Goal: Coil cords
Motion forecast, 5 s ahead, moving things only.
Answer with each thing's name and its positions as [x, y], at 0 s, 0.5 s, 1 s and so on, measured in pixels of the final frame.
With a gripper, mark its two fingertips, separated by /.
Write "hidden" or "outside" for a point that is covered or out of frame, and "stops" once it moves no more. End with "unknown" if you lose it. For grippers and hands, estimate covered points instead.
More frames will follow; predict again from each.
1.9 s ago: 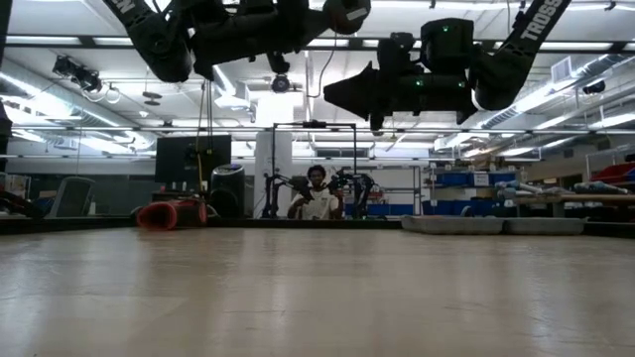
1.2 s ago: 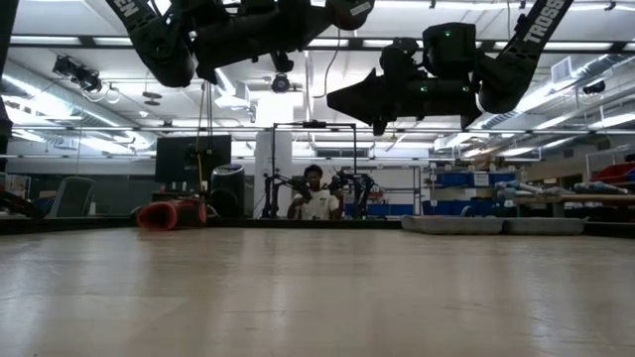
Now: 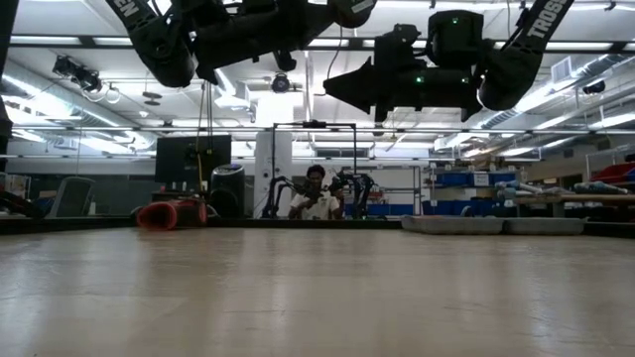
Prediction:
black spool of red wire: [351, 4] [351, 4] [351, 6] [349, 49] [346, 74] [343, 87] [343, 75] [347, 62] [347, 57] stops
robot's left gripper: [340, 9]/[340, 9] [341, 8]/[341, 8] [340, 10]/[340, 10] [338, 53]/[338, 53] [337, 79]/[337, 79] [332, 92]/[332, 92] [336, 80]/[336, 80] [338, 62]/[338, 62] [338, 59]/[338, 59] [338, 55]/[338, 55] [340, 52]/[340, 52]
robot's right gripper: [326, 85]/[327, 90] [326, 86]/[327, 90] [329, 104]/[329, 104] [361, 104]/[361, 104] [383, 89]/[383, 89] [359, 67]/[359, 67] [335, 58]/[335, 58] stops

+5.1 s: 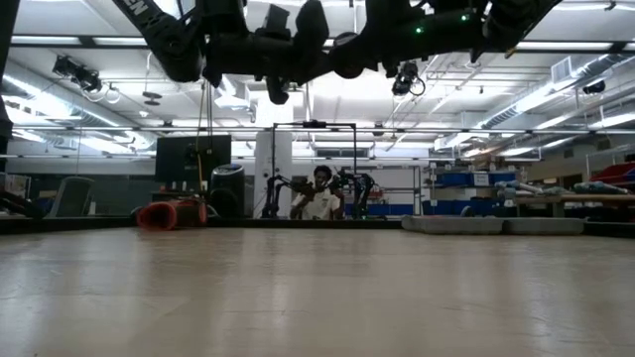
black spool of red wire: [348, 56] [351, 55] [351, 56] [351, 58] [371, 79] [366, 122] [364, 166] [378, 205] [382, 210] [389, 211] [397, 211]
robot's left gripper: [342, 56]/[342, 56] [339, 58]/[339, 58] [340, 57]/[340, 57] [338, 63]/[338, 63] [355, 83]/[355, 83] [353, 123]/[353, 123] [349, 164]/[349, 164] [358, 208]/[358, 208] [362, 208]/[362, 208] [353, 219]/[354, 218] [351, 222]/[352, 221]
robot's right gripper: [333, 58]/[333, 58] [337, 69]/[337, 69] [343, 83]/[344, 83] [351, 105]/[355, 104] [390, 141]/[391, 141] [424, 146]/[421, 148] [426, 141]/[423, 144] [433, 157]/[430, 160] stops

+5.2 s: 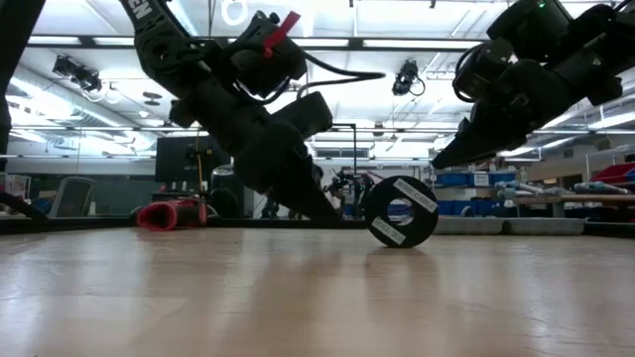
robot's left gripper: [342, 227]/[342, 227] [316, 135]/[314, 132] [241, 154]/[238, 151] [185, 207]/[180, 206] [196, 196]/[192, 196] [192, 200]/[188, 200] [185, 184]/[180, 184] [178, 121]/[174, 118] [166, 91]/[161, 87] stops
robot's right gripper: [435, 159]/[432, 162] [464, 115]/[461, 118] [479, 121]/[476, 123] [478, 121]/[476, 123] [478, 116]/[475, 118] [491, 58]/[488, 61] [514, 35]/[510, 38] [511, 65]/[508, 68] stops

